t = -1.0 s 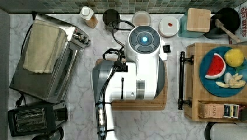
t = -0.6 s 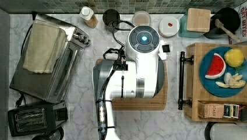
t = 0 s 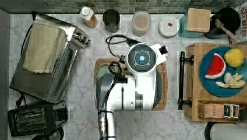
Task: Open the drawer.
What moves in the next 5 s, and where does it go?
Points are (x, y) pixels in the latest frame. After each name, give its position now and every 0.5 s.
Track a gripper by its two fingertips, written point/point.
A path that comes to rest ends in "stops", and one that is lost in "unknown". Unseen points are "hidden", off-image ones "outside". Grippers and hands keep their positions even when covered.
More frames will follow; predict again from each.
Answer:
wooden drawer with black handle: (209, 80) (209, 80) (209, 80) (209, 80) (209, 80) (209, 80) (209, 80) (209, 80) (209, 80) (205, 80) (193, 80)
gripper: (147, 69)/(129, 62) (161, 66)/(143, 67) (184, 69)/(165, 69) (200, 69)/(181, 67) (196, 77)/(177, 75) (190, 80)/(172, 78) (189, 80)/(172, 78) (185, 84)/(169, 83) (184, 84)/(168, 83) (181, 83)/(166, 80) (167, 81)/(152, 78)

